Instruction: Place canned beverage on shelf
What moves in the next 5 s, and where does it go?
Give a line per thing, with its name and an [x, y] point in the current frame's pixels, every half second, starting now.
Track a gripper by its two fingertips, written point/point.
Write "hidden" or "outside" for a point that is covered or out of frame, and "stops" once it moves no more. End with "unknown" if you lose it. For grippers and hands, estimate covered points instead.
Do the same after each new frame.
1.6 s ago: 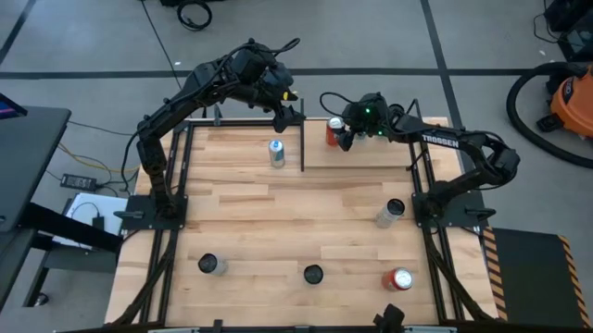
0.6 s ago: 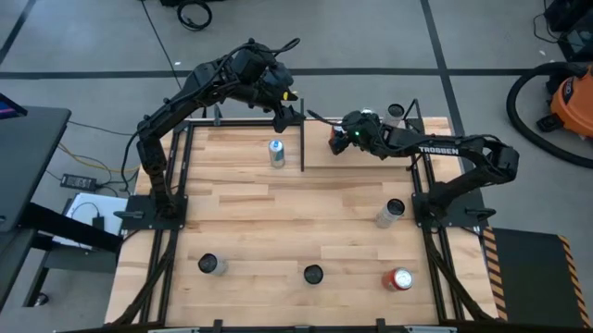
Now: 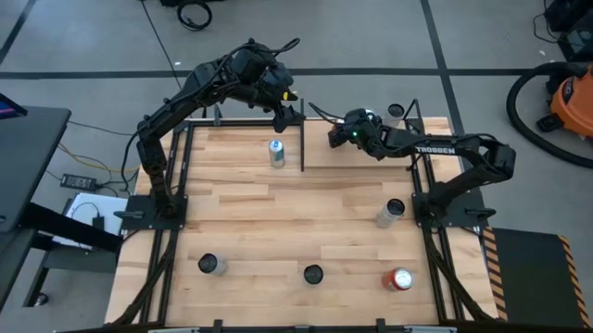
robot's left gripper: [297, 100]/[305, 118] [297, 100]/[305, 118] [297, 100]/[305, 118] [297, 100]/[305, 118] [297, 100]/[305, 118] [296, 101]/[305, 119] [301, 96]/[310, 114] [306, 91]/[315, 109] [307, 120]/[313, 141] [297, 152]/[303, 174] [293, 165]/[300, 187]
robot's right gripper: [337, 124]/[350, 120] [335, 124]/[348, 119] [336, 123]/[349, 119] [335, 123]/[350, 118] [333, 123]/[350, 117] [329, 121]/[346, 112] [331, 126]/[346, 112] [338, 158]/[342, 141] [352, 212]/[341, 192] [345, 233]/[334, 212] [338, 261]/[323, 240]

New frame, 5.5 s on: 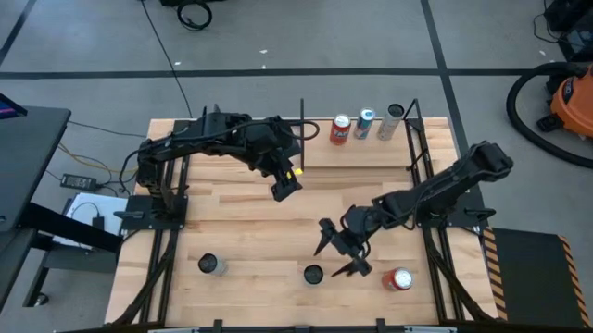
robot's right gripper: [332, 277]/[315, 257] [327, 285]/[311, 264] [322, 285]/[307, 263] [322, 289]/[307, 267] [320, 288]/[305, 266] [317, 287]/[303, 264] [315, 286]/[300, 262] [314, 290]/[299, 268] [316, 288]/[302, 266] [316, 291]/[302, 269] [315, 289]/[303, 271]

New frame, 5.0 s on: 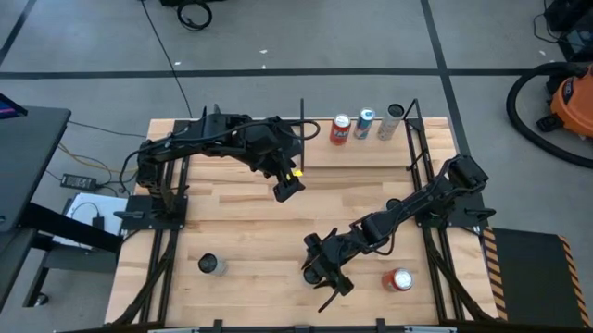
silver can with black top: [312, 276] [313, 259] [315, 204] [315, 162] [314, 140] [313, 123] [315, 126] stops
robot's left gripper: [295, 166]/[304, 187] [293, 157]/[303, 177] [288, 130]/[299, 149] [279, 110]/[292, 126] [279, 112]/[292, 128] stops
robot's right gripper: [315, 289]/[303, 271] [313, 275]/[304, 258] [308, 215]/[305, 196] [314, 146]/[318, 130] [309, 124]/[314, 109] [305, 121]/[311, 108] [307, 123]/[312, 111] [310, 127]/[316, 116] stops

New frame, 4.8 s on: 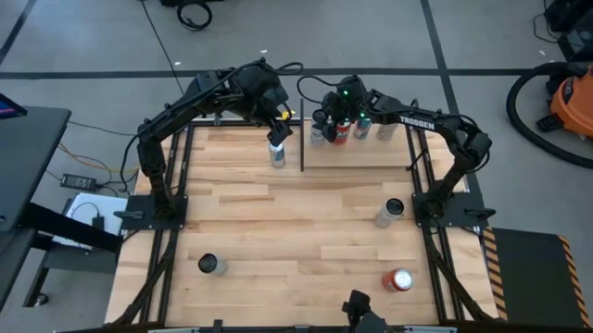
robot's left gripper: [280, 116]/[292, 133] [280, 116]/[292, 133] [280, 116]/[292, 133] [279, 117]/[291, 134] [274, 123]/[283, 143] [277, 140]/[284, 161] [289, 148]/[295, 169] [293, 155]/[298, 177] [295, 157]/[300, 179] stops
robot's right gripper: [312, 126]/[317, 113] [312, 125]/[318, 112] [312, 124]/[319, 110] [321, 123]/[326, 107] [341, 138]/[343, 118] [358, 170]/[357, 151] [387, 185]/[392, 168] [398, 194]/[407, 178] [391, 212]/[398, 195] [389, 221]/[394, 203] [393, 228]/[397, 208]

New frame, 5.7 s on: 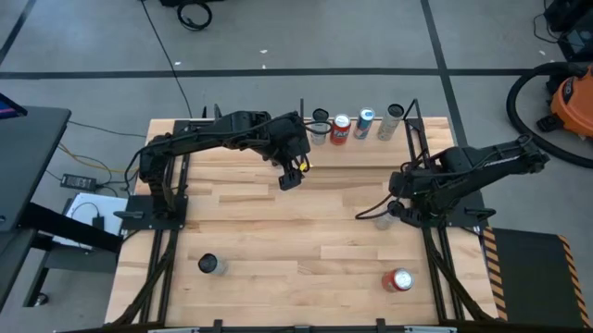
silver can with black top: [389, 215] [389, 215] [389, 215] [389, 214] [390, 214] [397, 195] [399, 166] [397, 150] [396, 146] stops
robot's right gripper: [396, 217]/[400, 195] [394, 215]/[398, 194] [395, 219]/[399, 197] [391, 221]/[396, 200] [392, 217]/[395, 202] [400, 201]/[402, 186] [404, 176]/[404, 160] [401, 160]/[402, 146] [397, 147]/[399, 134] [394, 146]/[396, 133] [393, 142]/[397, 128]

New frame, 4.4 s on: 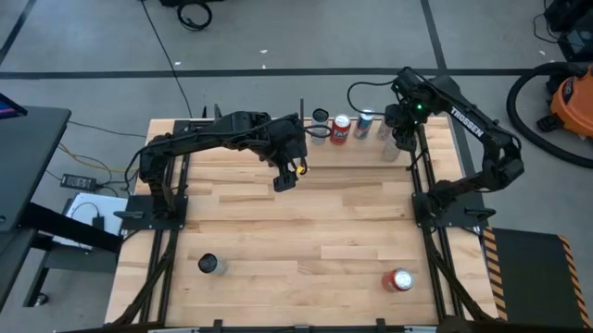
robot's right gripper: [395, 145]/[397, 133] [393, 142]/[397, 128] [394, 144]/[398, 130] [392, 136]/[399, 122] [389, 133]/[403, 125] [391, 133]/[407, 128] [391, 129]/[407, 124] [394, 129]/[412, 125] [391, 138]/[408, 134] [391, 136]/[407, 131] [390, 128]/[407, 125]

